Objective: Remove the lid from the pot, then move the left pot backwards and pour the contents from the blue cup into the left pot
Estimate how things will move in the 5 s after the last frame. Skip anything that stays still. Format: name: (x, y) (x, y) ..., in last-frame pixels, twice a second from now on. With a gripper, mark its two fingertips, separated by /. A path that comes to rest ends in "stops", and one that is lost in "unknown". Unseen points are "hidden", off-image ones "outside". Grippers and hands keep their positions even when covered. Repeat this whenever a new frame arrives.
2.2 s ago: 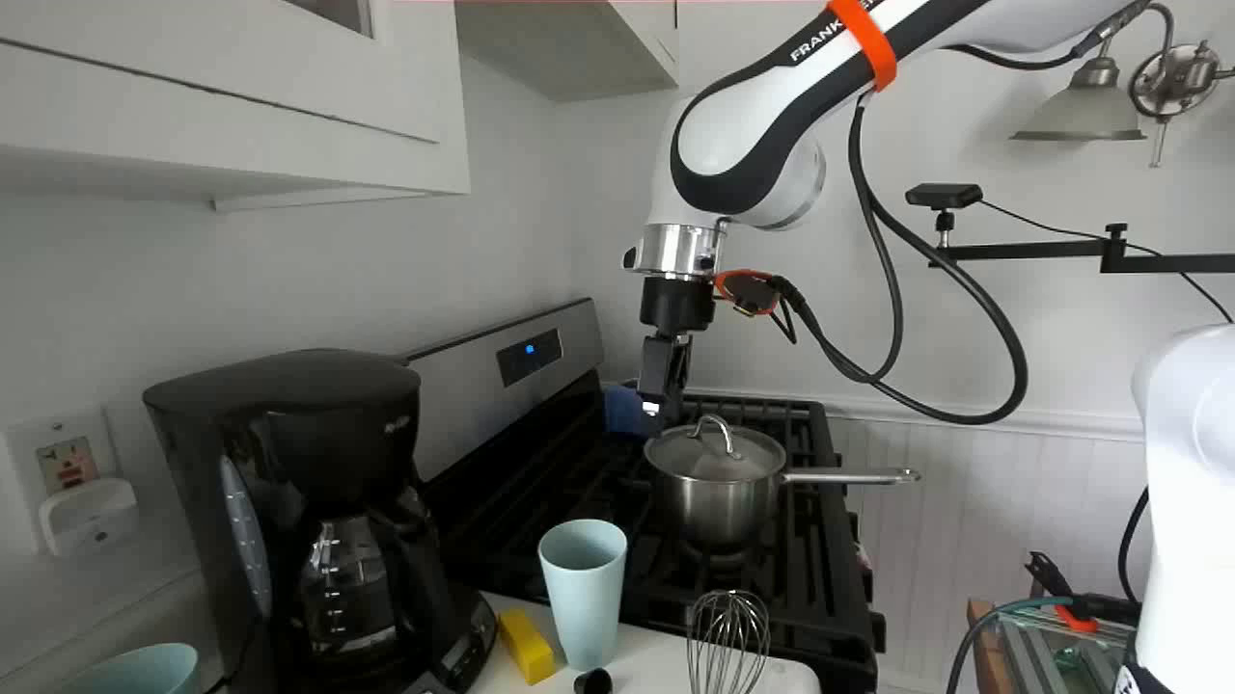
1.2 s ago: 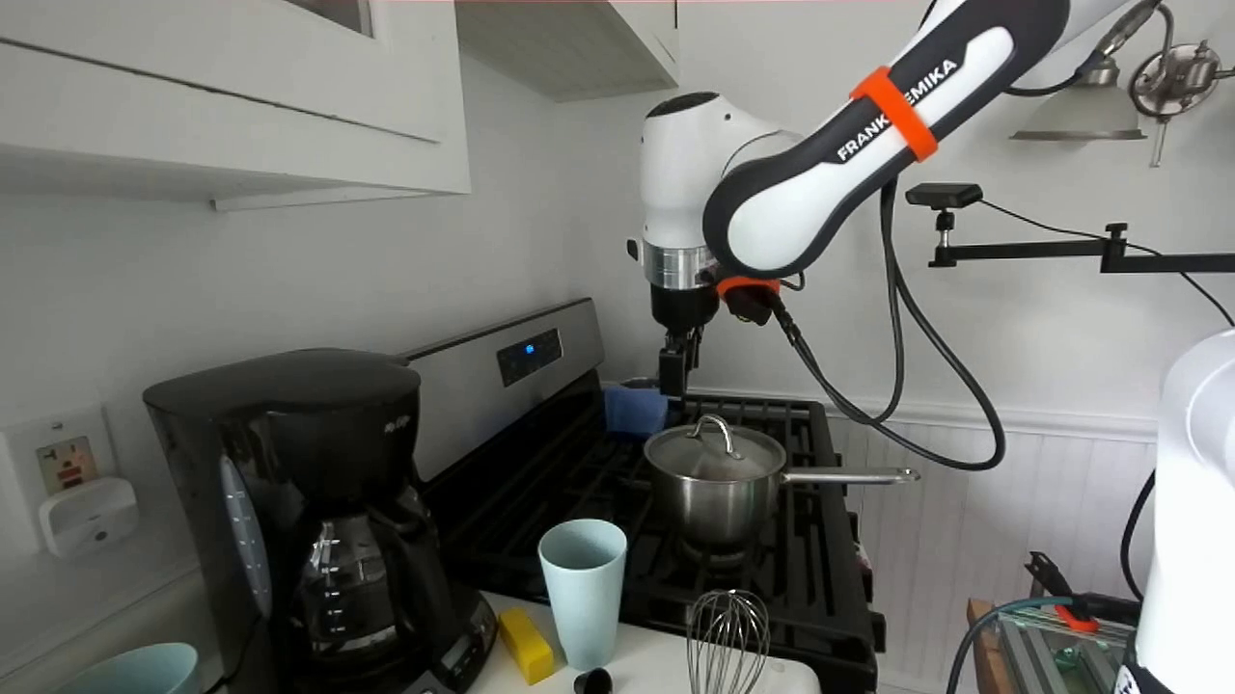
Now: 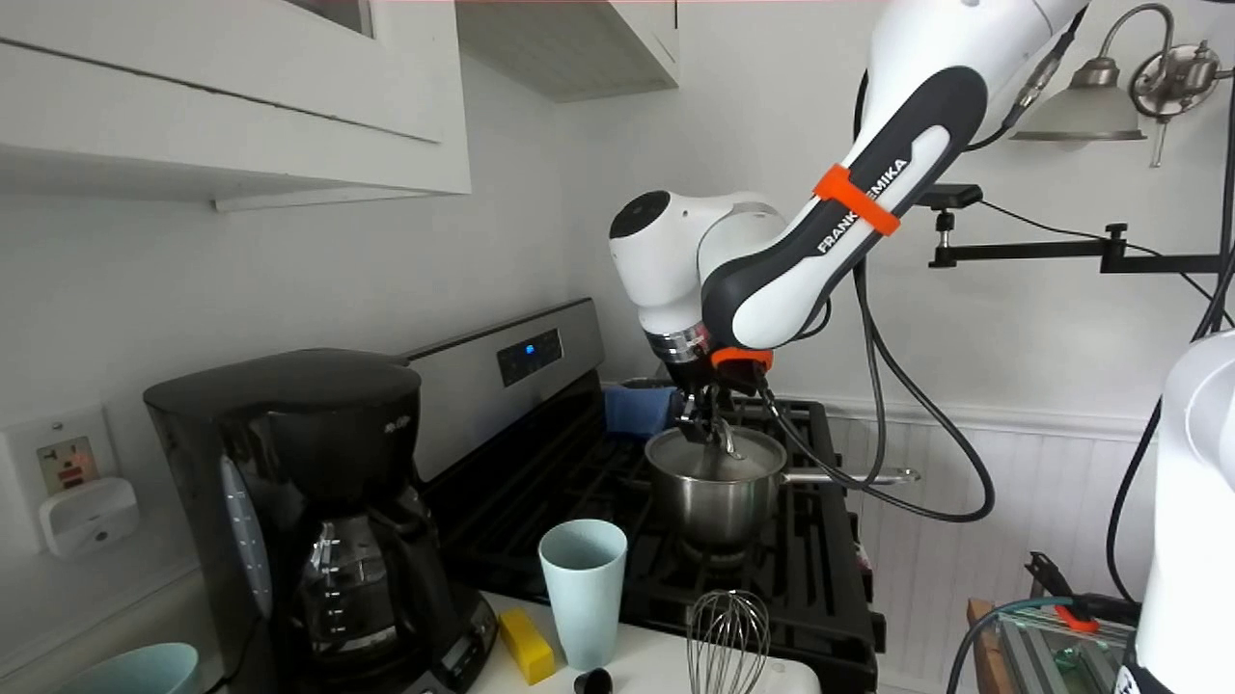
glass pot lid: (714, 447) (714, 447) (710, 434) (707, 396) (717, 386) (732, 381) (746, 383) (758, 396) (757, 406) (747, 413) (742, 420)
gripper: (725, 408)/(712, 441) (720, 430)/(717, 436) (715, 418)/(713, 422) (715, 379)/(713, 383) (720, 371)/(717, 374) (735, 360)/(732, 363) (764, 370)/(761, 372) (770, 384)/(767, 386) (769, 396)/(767, 398) (759, 406)/(756, 408) (752, 414)/(749, 416)

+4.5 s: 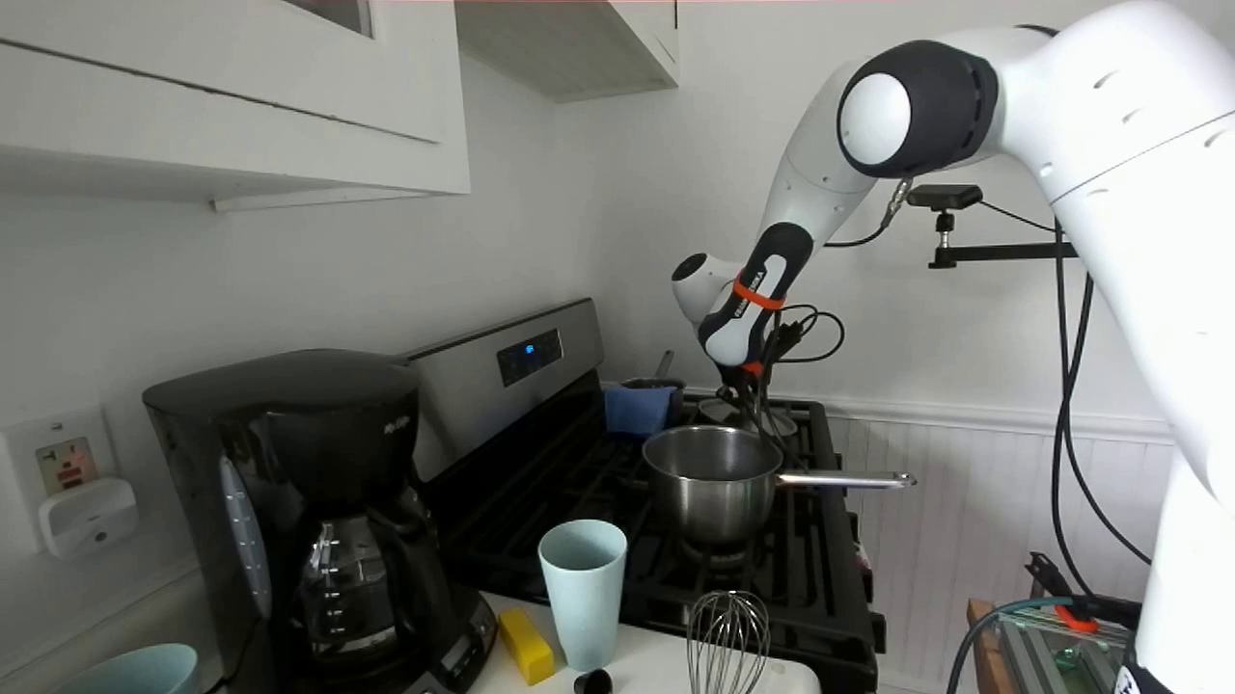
gripper: (759, 405)/(756, 407) (752, 414)/(750, 416) (751, 413)/(740, 423) (756, 402)/(731, 423) (770, 379)/(737, 406) (763, 385)/(728, 410) (757, 377)/(712, 395) (734, 398)/(682, 406) (711, 420)/(654, 421) (684, 441)/(626, 438) (645, 470)/(601, 465)

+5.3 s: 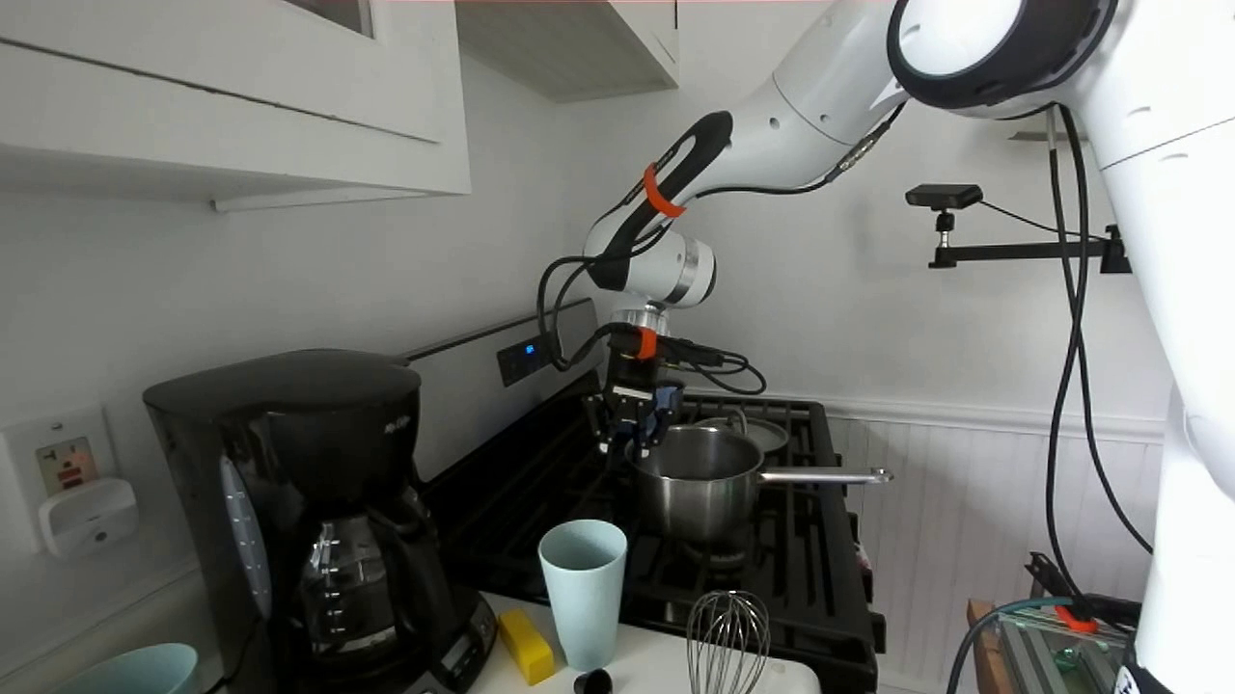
steel pot with long handle: (702, 482) (688, 478) (672, 478) (650, 475) (631, 471) (619, 468) stops
gripper: (636, 475)/(609, 472) (620, 475)/(613, 474) (606, 476)/(599, 476) (582, 476)/(575, 475) (566, 474)/(560, 473) (557, 472)/(551, 472) (561, 472)/(534, 470) (573, 439)/(519, 433) (613, 408)/(559, 398) (671, 429)/(623, 419) (652, 490)/(612, 486)

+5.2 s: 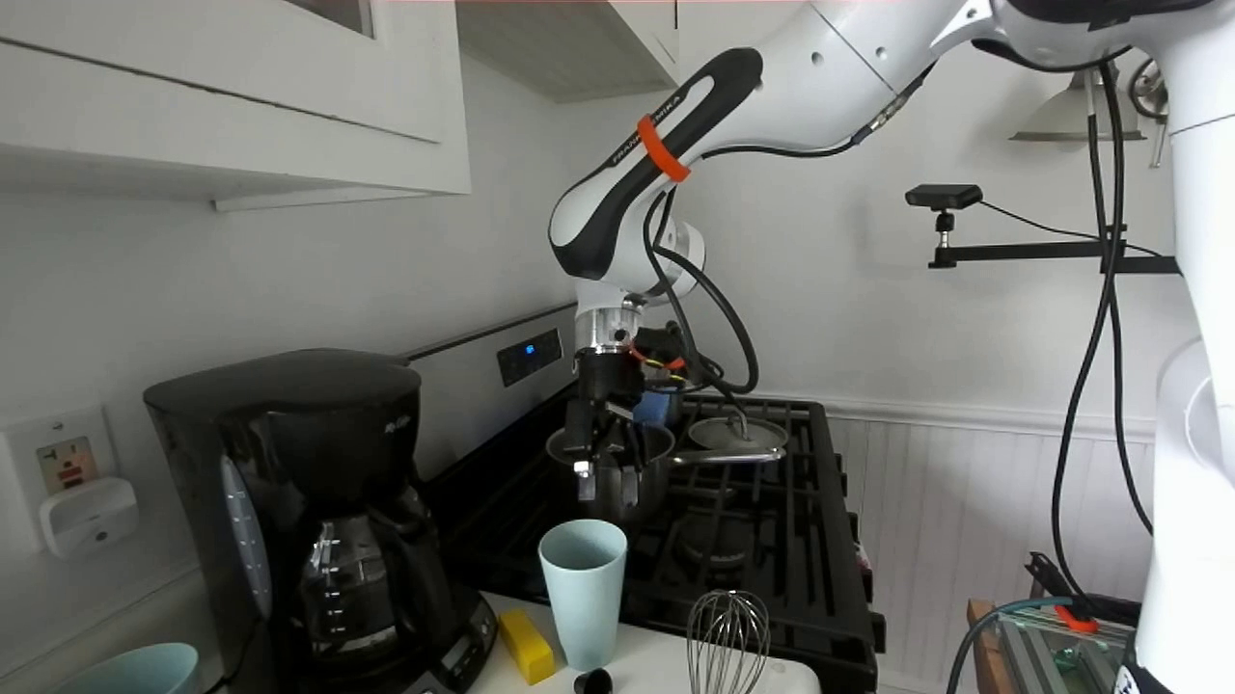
light blue cup: (583, 590) (581, 586) (580, 582) (579, 574) (581, 506) (582, 437) (595, 393) (614, 360) stops
gripper: (633, 504)/(594, 501) (608, 531)/(584, 535) (600, 543)/(594, 544) (600, 536)/(599, 536) (599, 462)/(598, 462) (609, 386)/(607, 386) (606, 367)/(604, 366) (628, 321)/(627, 322) (624, 311)/(623, 312) (616, 324)/(616, 325) (618, 322)/(618, 323)

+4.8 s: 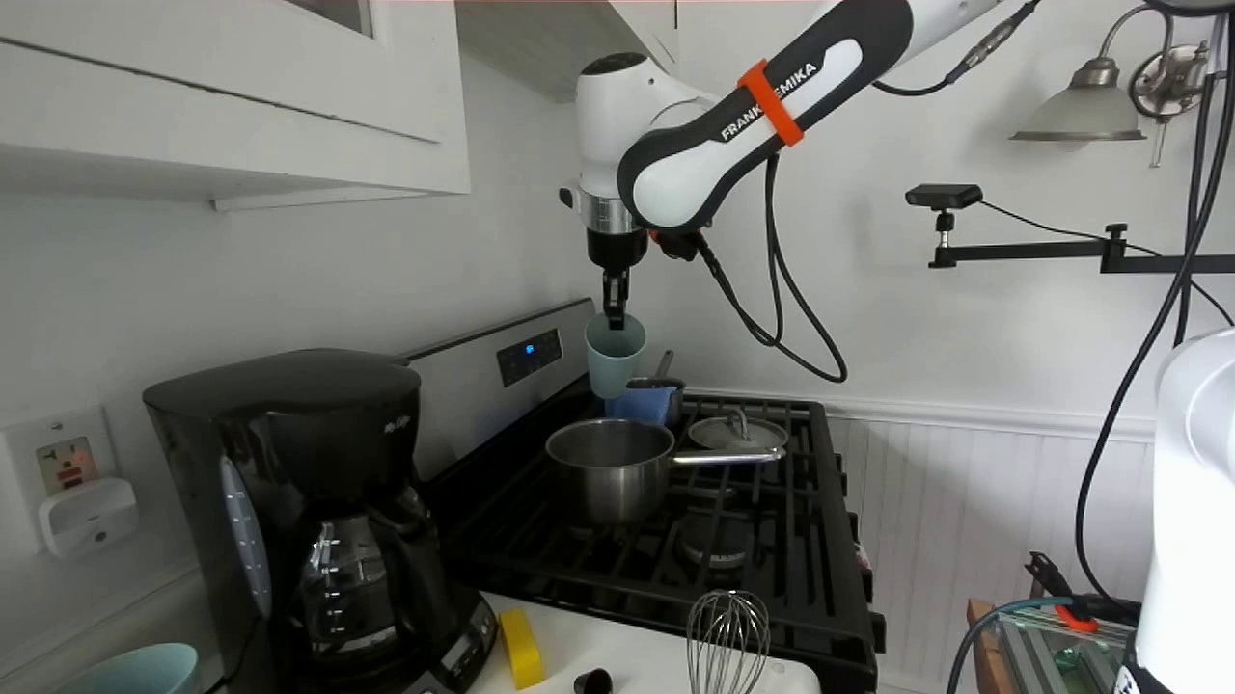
light blue cup: (614, 355) (621, 351) (617, 347) (612, 342) (608, 340) (609, 344) (609, 347) (607, 351) (600, 355) (592, 361) (598, 402)
gripper: (617, 324)/(616, 326) (621, 320)/(621, 322) (613, 321)/(613, 324) (608, 318)/(608, 321) (604, 307)/(603, 309) (603, 303)/(603, 306) (606, 311)/(606, 313) (609, 329)/(609, 332) (609, 328)/(608, 330) (601, 326)/(600, 328) (603, 361)/(603, 363)

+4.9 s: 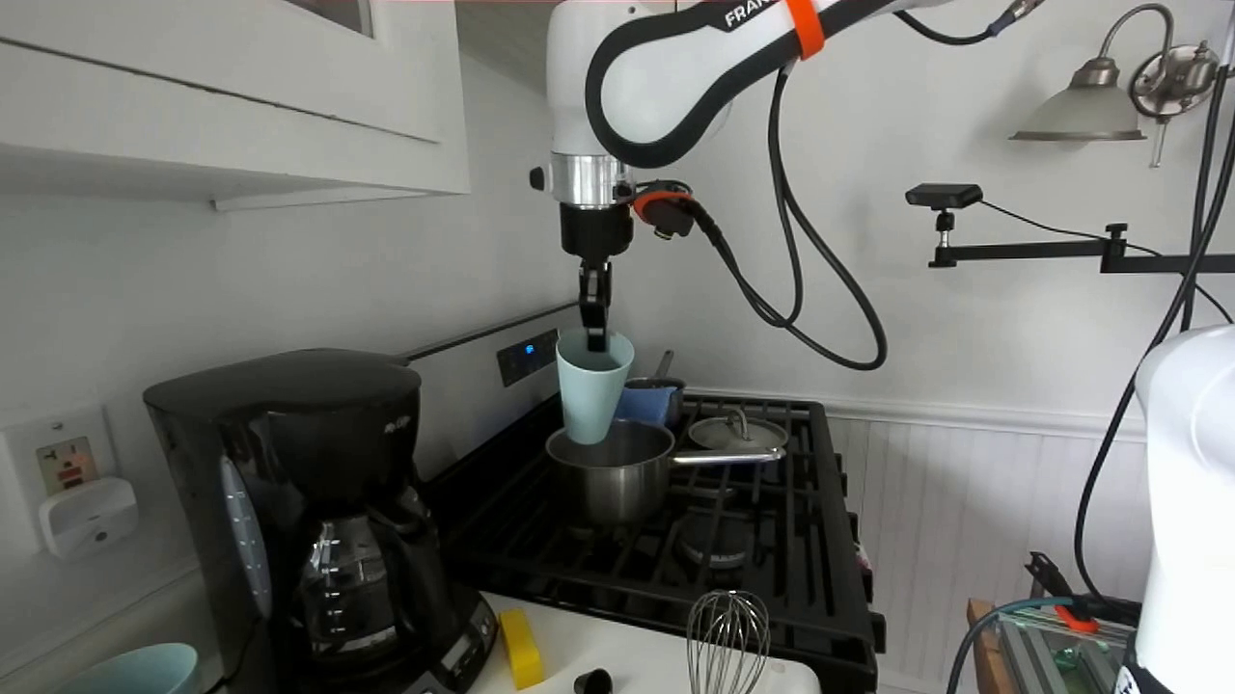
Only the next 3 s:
light blue cup: (592, 384) (615, 453) (627, 512) (621, 549) (614, 578) (612, 589) (612, 590)
gripper: (598, 346)/(597, 347) (619, 411)/(620, 412) (622, 468)/(623, 469) (613, 504)/(614, 505) (604, 528)/(605, 530) (601, 537)/(607, 547) (581, 470)/(593, 494)

